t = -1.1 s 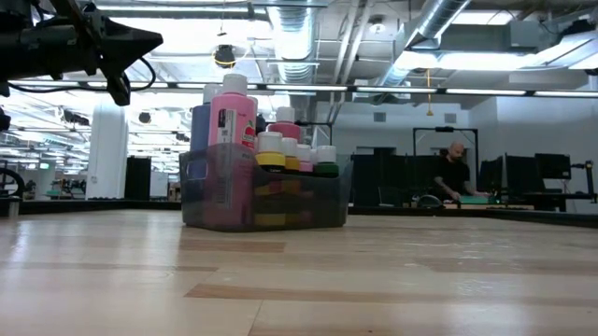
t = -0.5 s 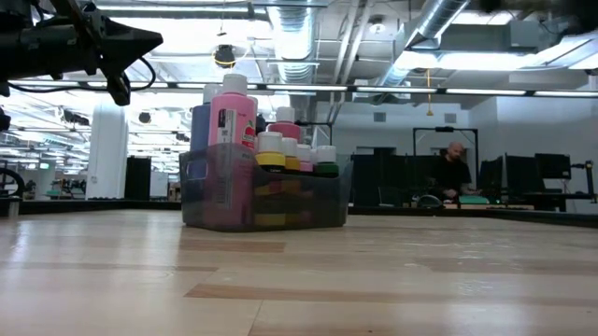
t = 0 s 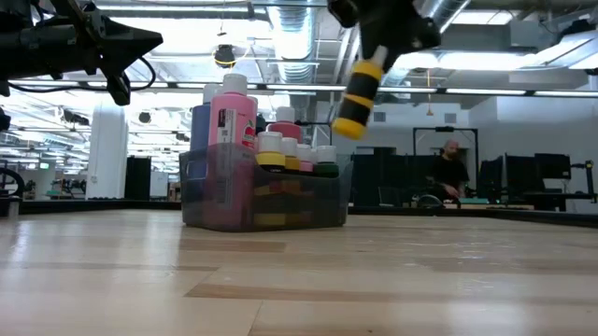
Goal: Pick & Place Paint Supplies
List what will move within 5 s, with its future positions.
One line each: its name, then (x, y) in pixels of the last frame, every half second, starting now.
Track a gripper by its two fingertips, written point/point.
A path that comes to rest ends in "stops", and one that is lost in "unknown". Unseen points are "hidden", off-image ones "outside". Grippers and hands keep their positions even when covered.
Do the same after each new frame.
yellow paint bottle with black bands: (361, 95) (331, 102) (329, 133) (323, 152) (315, 175) (312, 184) stops
robot's right gripper: (372, 60)/(382, 71) (339, 72)/(350, 82) (328, 99)/(341, 106) (325, 122)/(338, 128) (311, 133)/(332, 141) (312, 34)/(327, 54) outside outside outside/(500, 2) (501, 52)/(494, 62) (501, 53)/(493, 64)

